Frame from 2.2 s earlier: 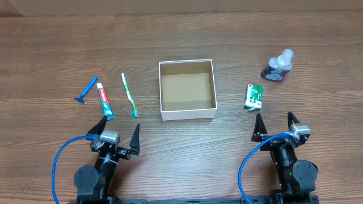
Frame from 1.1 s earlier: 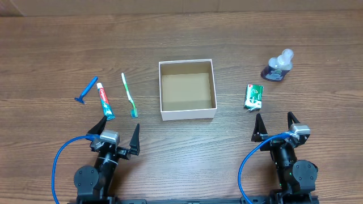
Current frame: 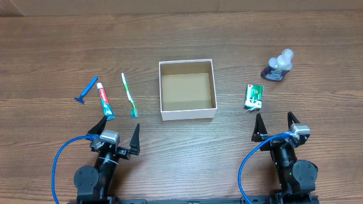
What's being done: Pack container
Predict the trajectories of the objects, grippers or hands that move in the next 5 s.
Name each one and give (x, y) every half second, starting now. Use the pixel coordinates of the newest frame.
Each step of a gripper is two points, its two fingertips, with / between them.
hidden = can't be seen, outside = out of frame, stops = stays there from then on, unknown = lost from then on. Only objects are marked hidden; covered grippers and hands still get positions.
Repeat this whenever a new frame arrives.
clear pump bottle: (278, 66) (278, 66) (278, 66) (278, 66) (278, 66) (278, 66) (277, 66) (273, 62) (196, 70) (180, 75) (176, 75)
robot's right gripper: (259, 115)/(288, 113) (259, 115)/(288, 113) (260, 114)/(289, 113) (265, 63)/(298, 65) (275, 43)/(303, 48) (271, 50)/(293, 54) (282, 55)/(287, 56) (284, 44)/(289, 45) (204, 51)/(209, 50) (183, 54)/(188, 53) (177, 60)/(181, 59)

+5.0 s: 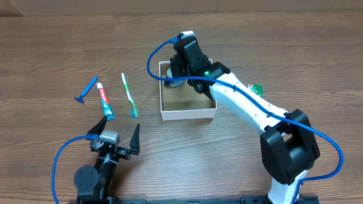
robot's right gripper: (177, 60)/(181, 59) (171, 59)/(185, 56) (170, 54)/(187, 51) (194, 71)/(208, 73) (175, 71)/(188, 73) (171, 57)/(183, 62) (171, 57)/(183, 65) (166, 53)/(176, 62) (194, 51)/(211, 57) (256, 76)/(279, 85) (243, 95)/(261, 99)

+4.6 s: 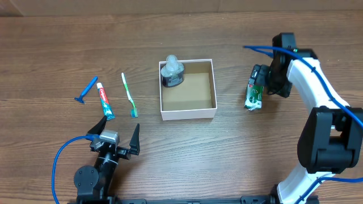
green soap packet: (254, 97) (253, 99) (253, 97) (219, 80) (199, 83) (193, 87) stops
robot's right gripper: (253, 84)/(275, 92) (243, 94)/(259, 97) (246, 94)/(258, 96) (204, 77)/(215, 77) (191, 81)/(202, 81) (187, 79)/(203, 79) (247, 45)/(270, 51) (277, 47)/(303, 58) stops

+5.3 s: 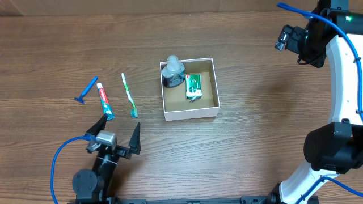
toothpaste tube: (105, 101) (105, 101) (105, 101) (107, 100) (107, 94) (156, 83) (192, 94) (194, 104) stops
green and white toothbrush: (129, 96) (129, 96) (129, 96) (129, 96) (129, 96) (129, 96) (129, 96) (129, 96) (129, 96) (130, 97) (147, 80)
robot's left gripper: (108, 116)/(138, 124) (102, 97)/(132, 96) (103, 111)/(128, 98) (101, 107)/(120, 96) (109, 100)/(111, 99) (128, 50)/(130, 51) (196, 71)/(199, 74) (115, 62)/(134, 61) (123, 96)/(138, 91) (130, 93)/(131, 93) (125, 61)/(125, 61)

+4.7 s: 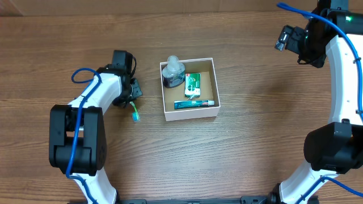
green and white toothbrush: (130, 99) (159, 68) (173, 76) (181, 90) stops
blue razor: (86, 91) (86, 91) (86, 91) (86, 91) hidden (86, 91) (86, 91) (87, 91) (91, 92) (98, 93) (127, 74)
robot's left gripper: (130, 96)/(130, 96) (146, 51)/(146, 51) (193, 72)/(195, 73) (194, 72)/(202, 79) (116, 61)/(129, 63) (85, 99)/(102, 97) (70, 83)/(93, 86) (77, 85)/(97, 88) (86, 94)/(101, 95) (96, 98)/(96, 98) (106, 75)/(106, 75)

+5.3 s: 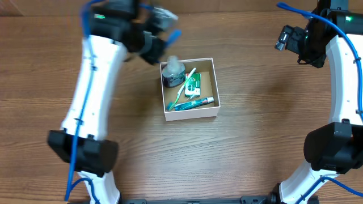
blue razor: (167, 43) (189, 52) (189, 84) (190, 106) stops
robot's left gripper: (160, 51)/(163, 52) (184, 70)/(192, 79) (161, 47)/(178, 59) (112, 37)/(152, 44) (112, 38)/(152, 45) (41, 34)/(93, 43) (89, 104)/(126, 112) (103, 118)/(133, 123) stops
robot's right gripper: (277, 47)/(304, 58) (277, 47)/(304, 58) (277, 47)/(304, 58) (277, 47)/(304, 58) (277, 47)/(304, 58) (277, 47)/(304, 58) (277, 47)/(304, 58) (277, 47)/(304, 58) (277, 47)/(304, 58) (277, 47)/(303, 58) (269, 25)/(306, 25)

